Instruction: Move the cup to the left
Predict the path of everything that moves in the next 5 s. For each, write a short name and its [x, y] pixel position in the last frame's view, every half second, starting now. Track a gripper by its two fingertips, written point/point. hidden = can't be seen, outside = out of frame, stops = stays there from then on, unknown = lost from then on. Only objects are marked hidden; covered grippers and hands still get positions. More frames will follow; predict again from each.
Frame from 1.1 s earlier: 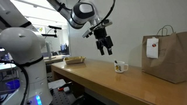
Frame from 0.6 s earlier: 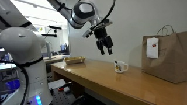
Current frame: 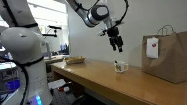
white mug with yellow print: [120, 67] [120, 67] [120, 67] [120, 67] [121, 67] [121, 67] [117, 67] [111, 67] [105, 66] [103, 66] [100, 66]
gripper: [121, 52]/[115, 50] [127, 56]/[123, 53] [125, 61]/[124, 58] [123, 61]/[122, 58] [121, 65]/[121, 62] [122, 66]/[121, 65] [121, 66]/[121, 65] [114, 64]/[114, 63] [104, 65]/[104, 65] [96, 65]/[96, 65] [96, 63]/[95, 63]

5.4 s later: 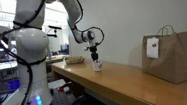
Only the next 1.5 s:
gripper: [97, 63]/[95, 63] [97, 59]/[94, 58] [97, 51]/[92, 51] [100, 47]/[94, 48]

